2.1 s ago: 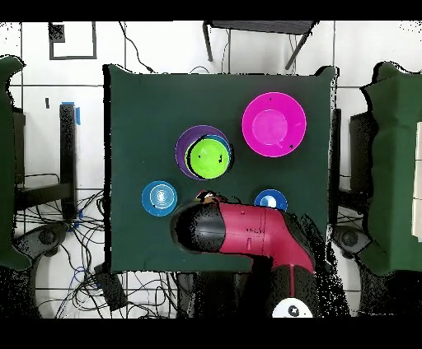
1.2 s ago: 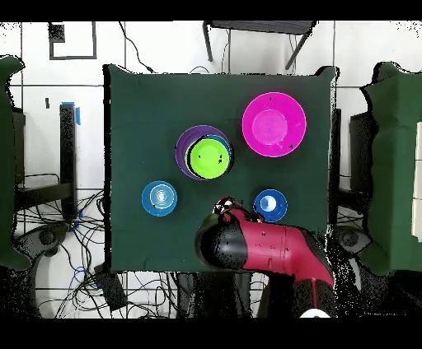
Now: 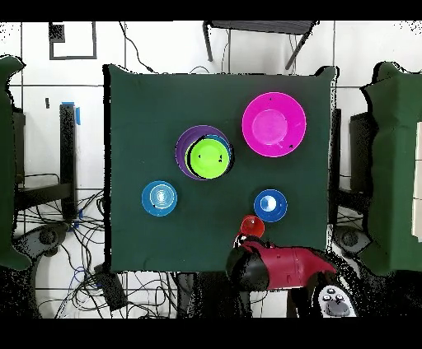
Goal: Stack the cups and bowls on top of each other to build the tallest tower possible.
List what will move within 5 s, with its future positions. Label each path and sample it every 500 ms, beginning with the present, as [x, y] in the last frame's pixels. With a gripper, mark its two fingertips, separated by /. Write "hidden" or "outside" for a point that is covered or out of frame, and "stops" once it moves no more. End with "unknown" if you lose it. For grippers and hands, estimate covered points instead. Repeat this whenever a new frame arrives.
gripper: [246, 238]/[258, 241] [234, 247]/[246, 248] [235, 258]/[247, 260] [237, 261]/[249, 262] [245, 253]/[257, 256] [248, 246]/[260, 248] [243, 241]/[255, 243] [238, 238]/[250, 240] [238, 239]/[250, 241] stops

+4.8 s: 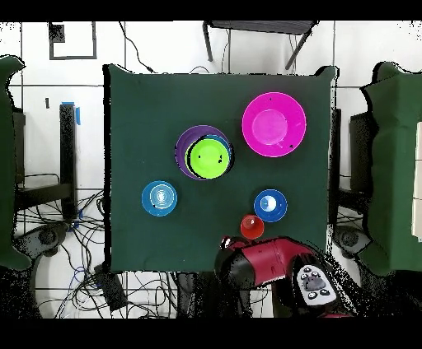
gripper: [236, 237]/[248, 240] [235, 239]/[247, 241] [233, 239]/[245, 242] [231, 235]/[243, 237] [234, 217]/[247, 219] [237, 209]/[249, 211] [236, 209]/[249, 210] [237, 210]/[250, 211] [238, 215]/[251, 216] [237, 221]/[249, 223] [237, 222]/[249, 223]

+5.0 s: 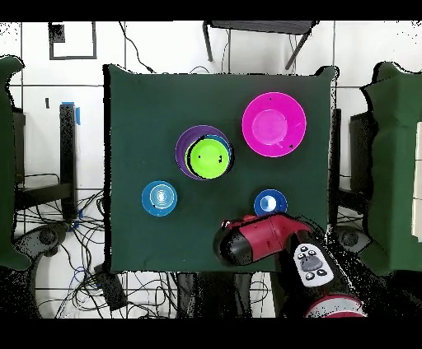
small red cup: [252, 227] [252, 227] [251, 230] [250, 236] [253, 238] [257, 236] [259, 232] [259, 230] [258, 228] [256, 226] [251, 222]
gripper: [237, 222]/[249, 223] [239, 227]/[251, 228] [236, 234]/[248, 235] [236, 240]/[248, 240] [238, 242]/[250, 242] [244, 242]/[256, 243] [249, 239]/[261, 240] [247, 232]/[259, 234] [246, 227]/[258, 229] [244, 226]/[256, 228] [240, 220]/[252, 222]

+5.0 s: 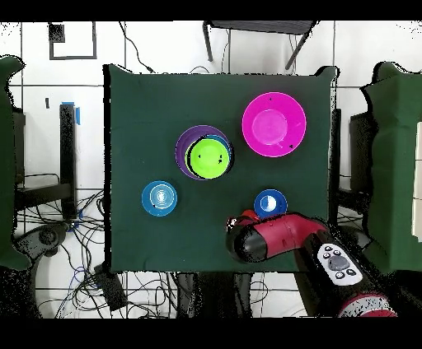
small red cup: [251, 222] [248, 220] [247, 220] [247, 220] [247, 220] [247, 220] [248, 220] [248, 225] [246, 230] [248, 232] [253, 230]
gripper: [238, 220]/[251, 221] [235, 220]/[247, 222] [235, 219]/[248, 221] [234, 219]/[246, 221] [233, 221]/[245, 222] [233, 220]/[246, 220] [235, 225]/[247, 225] [231, 232]/[242, 231] [230, 236]/[241, 235] [233, 237]/[245, 236] [243, 234]/[255, 235]

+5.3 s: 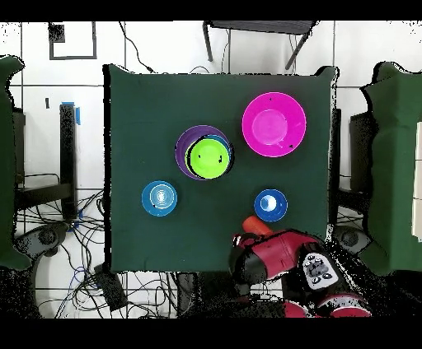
small red cup: [257, 228] [259, 227] [257, 225] [254, 224] [252, 223] [248, 220] stops
gripper: [247, 233]/[259, 234] [247, 231]/[259, 231] [245, 228]/[257, 229] [241, 226]/[253, 227] [240, 224]/[252, 225] [236, 221]/[249, 222] stops

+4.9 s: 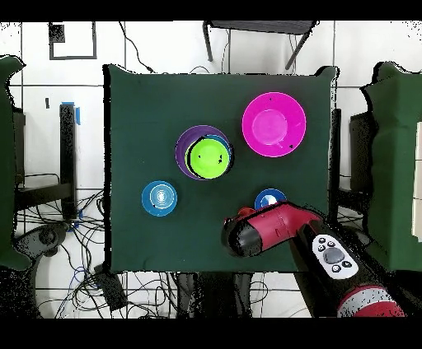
gripper: [237, 222]/[249, 222] [236, 220]/[248, 220] [237, 218]/[240, 218] [239, 219]/[239, 219] [241, 217]/[241, 217] [249, 217]/[249, 217] [257, 214]/[257, 214] [254, 210]/[254, 210] [251, 209]/[251, 209] [247, 203]/[247, 203] [239, 192]/[239, 192]

